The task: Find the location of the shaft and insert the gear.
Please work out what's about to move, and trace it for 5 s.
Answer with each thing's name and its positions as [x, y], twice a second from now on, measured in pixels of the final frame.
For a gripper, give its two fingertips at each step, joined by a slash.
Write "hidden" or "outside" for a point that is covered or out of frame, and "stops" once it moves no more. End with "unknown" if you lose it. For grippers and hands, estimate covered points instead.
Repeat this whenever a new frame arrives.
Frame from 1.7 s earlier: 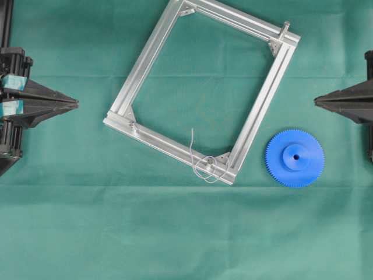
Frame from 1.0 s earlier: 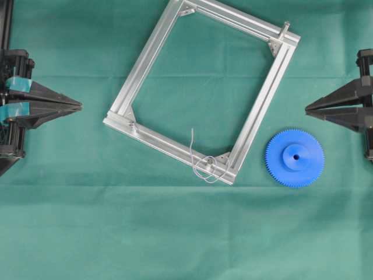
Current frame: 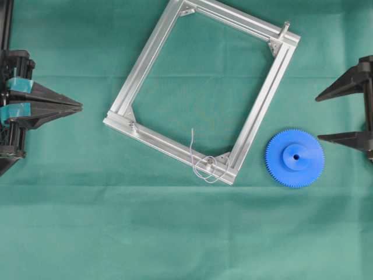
robot's left gripper: [66, 107]/[66, 108] [67, 108]/[67, 108] [68, 108]/[68, 109] [73, 111]/[73, 111] stops
robot's right gripper: [306, 130]/[309, 85] [297, 146]/[303, 106] [289, 160]/[294, 121] [282, 164]/[288, 127] [275, 166]/[281, 130] [277, 173]/[283, 138] [277, 173]/[284, 138] [279, 169]/[284, 141] [283, 169]/[288, 140] [282, 165]/[287, 135] [273, 163]/[279, 132]

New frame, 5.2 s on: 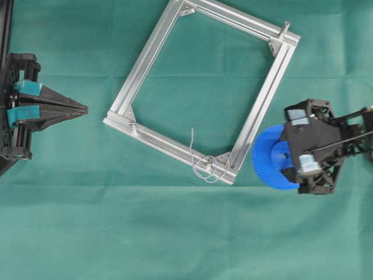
blue plastic gear: [284, 157] [259, 159] [238, 161] [231, 162] [225, 164] [219, 167] [214, 170] [208, 160] [201, 147] [220, 146] [222, 154]
robot's right gripper: [262, 165]/[268, 133] [235, 167]/[241, 135] [211, 165]/[217, 132] [200, 165]/[208, 133] [202, 167]/[209, 134] [198, 180]/[205, 147] [181, 183]/[187, 149] [173, 159]/[180, 126] [177, 149]/[185, 117] [198, 148]/[207, 116] [196, 157]/[204, 125]

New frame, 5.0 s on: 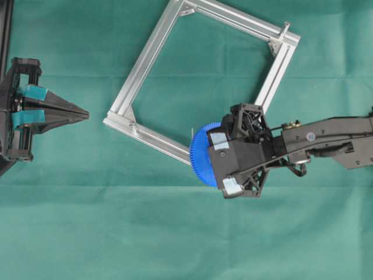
blue plastic gear: [222, 154] [217, 157] [213, 160] stops
robot's right gripper: [195, 157]/[204, 125] [186, 164]/[194, 131] [185, 163]/[192, 131] [185, 163]/[193, 130] [186, 160]/[194, 128] [188, 158]/[196, 126] [189, 159]/[198, 127] [192, 159]/[200, 129] [188, 161]/[197, 132] [188, 162]/[196, 132] [189, 163]/[199, 130]

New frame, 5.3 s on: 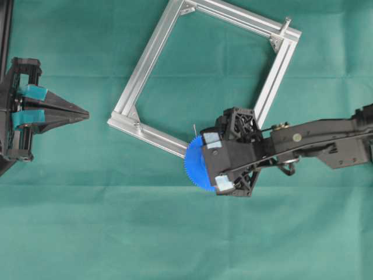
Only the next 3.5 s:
robot's right gripper: [188, 162]/[198, 126] [191, 152]/[202, 114] [193, 149]/[204, 109] [214, 149]/[222, 108] [241, 147]/[246, 105] [260, 150]/[260, 107] [266, 156]/[264, 114] [268, 158]/[266, 116]

